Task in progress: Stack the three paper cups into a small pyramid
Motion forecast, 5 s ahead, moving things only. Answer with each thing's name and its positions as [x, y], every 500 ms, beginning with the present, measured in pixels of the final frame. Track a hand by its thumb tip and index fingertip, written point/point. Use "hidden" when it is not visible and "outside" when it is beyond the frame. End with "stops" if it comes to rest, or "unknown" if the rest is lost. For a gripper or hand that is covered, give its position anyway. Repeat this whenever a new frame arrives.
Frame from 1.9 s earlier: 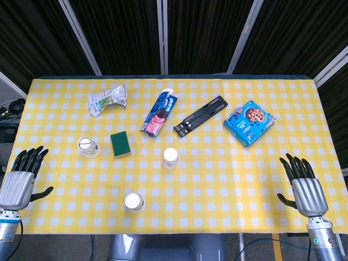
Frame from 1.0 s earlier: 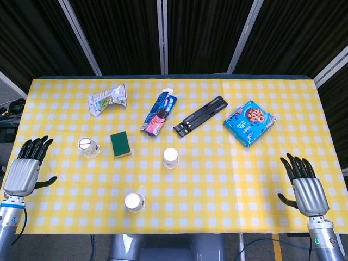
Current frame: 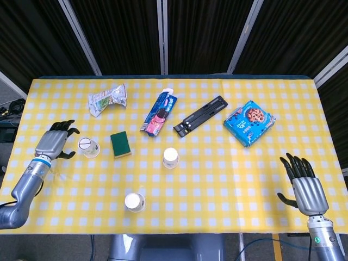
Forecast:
white paper cup with black line: [89, 147] [89, 147] [90, 148] [99, 157] [107, 177] [113, 193] [119, 200] [124, 202] [130, 201] stops
white paper cup: [135, 202] [135, 202] [135, 202] [135, 202] [135, 202] [135, 202] [138, 203] [144, 204] [150, 204] stops
left robot hand: [75, 153]/[79, 133] [80, 153]/[84, 135] [83, 152]/[88, 136] [90, 162]/[98, 147] [97, 182]/[108, 168] [103, 197]/[115, 184] [110, 203]/[123, 191] [115, 205]/[128, 193] [119, 208]/[136, 187] [108, 205]/[123, 176] [79, 195]/[86, 161]
right robot hand: [278, 194]/[280, 158] [278, 194]/[280, 158] [278, 195]/[280, 159] [278, 194]/[280, 158] [279, 194]/[282, 158] [280, 194]/[282, 158] [280, 194]/[283, 157] [280, 194]/[283, 157] [281, 194]/[284, 158] [279, 194]/[281, 158] [262, 184]/[262, 148]

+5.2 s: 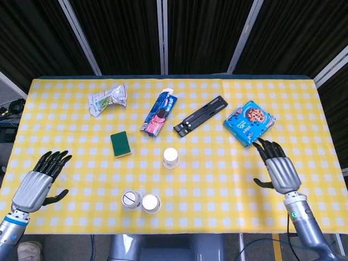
white paper cup: [171, 158] [171, 158] [171, 158] [171, 158] [171, 159] [169, 160] [162, 163] [158, 176] [153, 190] [144, 196] [142, 198]
left robot hand: [68, 190]/[72, 156] [65, 188]/[68, 153] [69, 190]/[72, 154] [69, 191]/[74, 155] [70, 191]/[75, 156] [70, 192]/[76, 157] [71, 192]/[77, 157] stops
right robot hand: [254, 179]/[253, 142] [206, 168]/[200, 141] [182, 172]/[173, 150] [176, 167]/[168, 144] [173, 166]/[166, 148] [170, 165]/[163, 151] [165, 169]/[156, 153] [164, 182]/[153, 167] [159, 197]/[146, 182] [150, 202]/[137, 187] [148, 204]/[134, 190]

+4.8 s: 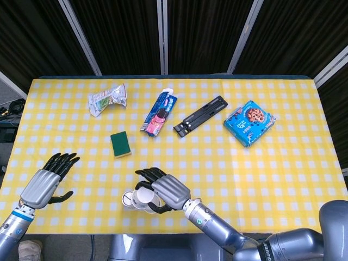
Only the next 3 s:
left robot hand: [73, 192]/[79, 158] [72, 191]/[79, 157] [72, 191]/[79, 157] [71, 191]/[78, 156] [71, 190]/[78, 156] [70, 189]/[75, 154] [67, 187]/[70, 152]
right robot hand: [148, 203]/[135, 189] [146, 206]/[133, 192] [144, 207]/[131, 194] [145, 208]/[133, 193] [147, 208]/[132, 187] [167, 189]/[154, 166] [223, 172]/[219, 140]

